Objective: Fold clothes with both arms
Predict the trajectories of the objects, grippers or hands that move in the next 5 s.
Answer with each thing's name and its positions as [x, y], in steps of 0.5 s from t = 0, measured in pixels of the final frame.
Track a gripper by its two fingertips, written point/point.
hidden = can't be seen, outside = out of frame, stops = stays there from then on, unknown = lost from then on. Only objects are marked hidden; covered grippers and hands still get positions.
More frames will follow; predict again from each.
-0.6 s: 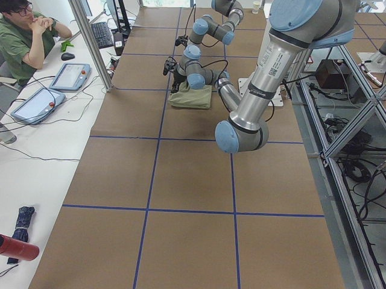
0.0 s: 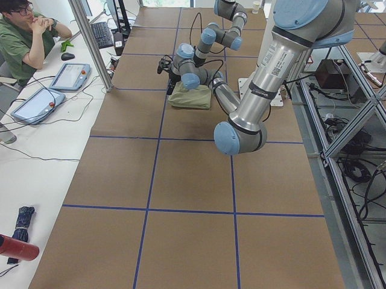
robot's left gripper: [168, 94]/[172, 83] [169, 94]/[173, 83] [169, 94]/[173, 83] [169, 95]/[174, 83] [166, 102]/[174, 92] [163, 111]/[174, 102] [168, 139]/[176, 126] [169, 161]/[179, 147] [171, 203]/[183, 186] [175, 217]/[186, 198] [178, 219]/[187, 198]
robot's right gripper: [190, 80]/[194, 73] [184, 81]/[188, 73] [167, 71]/[172, 62] [163, 66]/[167, 57] [161, 49]/[163, 41] [169, 28]/[169, 21] [184, 20]/[183, 14] [190, 17]/[190, 11] stops

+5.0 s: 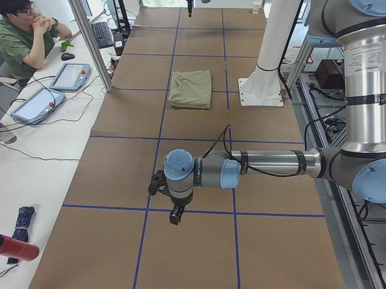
robot's left gripper: [178, 219]/[187, 198] [178, 212]/[186, 191] [179, 212]/[186, 191] [177, 210]/[185, 189] [177, 209]/[185, 188] [178, 212]/[186, 190] [179, 215]/[186, 193] [180, 217]/[187, 196] stops
robot's right gripper: [191, 17]/[191, 12] [192, 12]/[191, 7] [195, 9]/[195, 3] stops

